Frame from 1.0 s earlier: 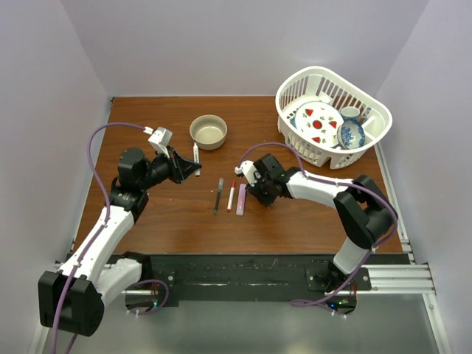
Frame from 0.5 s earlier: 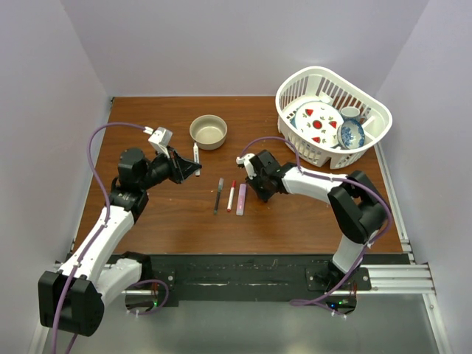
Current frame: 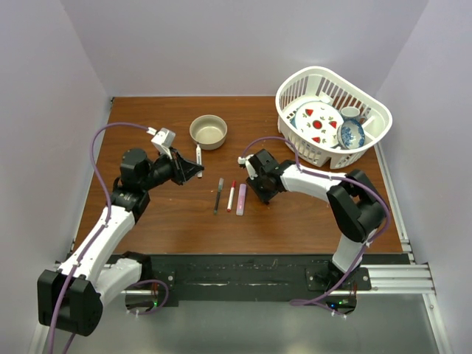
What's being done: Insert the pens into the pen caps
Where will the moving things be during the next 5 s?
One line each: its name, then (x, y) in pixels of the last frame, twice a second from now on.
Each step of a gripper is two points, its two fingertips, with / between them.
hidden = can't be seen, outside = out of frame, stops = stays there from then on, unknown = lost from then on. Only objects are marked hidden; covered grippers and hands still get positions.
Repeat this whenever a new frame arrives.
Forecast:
white marker pen: (199, 161) (208, 167) (221, 178) (233, 189) (237, 190) (237, 190) (237, 190) (237, 192) (237, 193) (235, 188) (235, 187)
black pen cap: hidden hidden hidden (247, 165) (244, 164) (241, 165) (240, 167) (239, 171) (239, 176) (236, 170) (236, 169)
robot's left gripper: (202, 166)/(202, 166) (210, 172)/(210, 173) (224, 193)/(225, 193) (237, 199)/(237, 199) (239, 197)/(240, 197) (240, 196)/(240, 196) (240, 197)/(240, 197) (240, 198)/(240, 198) (240, 200)/(240, 200) (238, 191)/(238, 192) (238, 192)/(238, 193)
robot's right gripper: (261, 200)/(265, 197) (263, 198)/(263, 198) (260, 185)/(260, 185) (249, 160)/(249, 160) (245, 158)/(245, 158) (242, 159)/(242, 159) (240, 163)/(241, 163) (238, 167)/(239, 167) (239, 174)/(239, 174) (232, 165)/(243, 162) (230, 162)/(237, 159)

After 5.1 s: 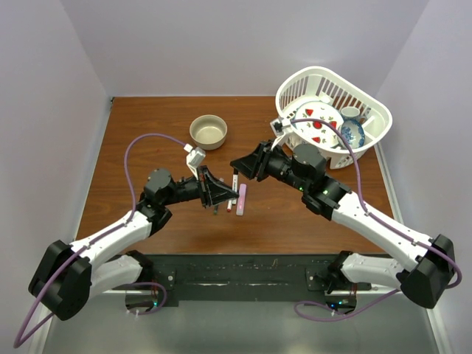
white marker pen: (235, 187) (236, 192) (238, 193) (237, 195) (237, 196) (238, 195) (233, 191) (217, 177) (202, 188) (203, 192) (203, 193)
black pen cap: (236, 170) (237, 175) (241, 175) (240, 178) (239, 180) (239, 178) (235, 175) (218, 161) (205, 173) hidden hidden
robot's left gripper: (238, 193)/(238, 193) (238, 197)/(238, 198) (242, 194)/(242, 195) (240, 197)/(240, 197) (238, 200)/(238, 200) (240, 197)/(240, 198) (237, 196)/(237, 196) (218, 182)/(218, 182) (201, 195)/(202, 195) (196, 196)/(205, 197) (205, 154)/(223, 164)
robot's right gripper: (231, 162)/(235, 161) (232, 170)/(234, 169) (237, 170)/(239, 169) (234, 175)/(236, 174) (236, 180)/(237, 179) (234, 178)/(236, 177) (232, 175)/(234, 174) (236, 180)/(256, 175) (249, 188)/(273, 183) (251, 192)/(276, 187) (258, 185)/(283, 181)

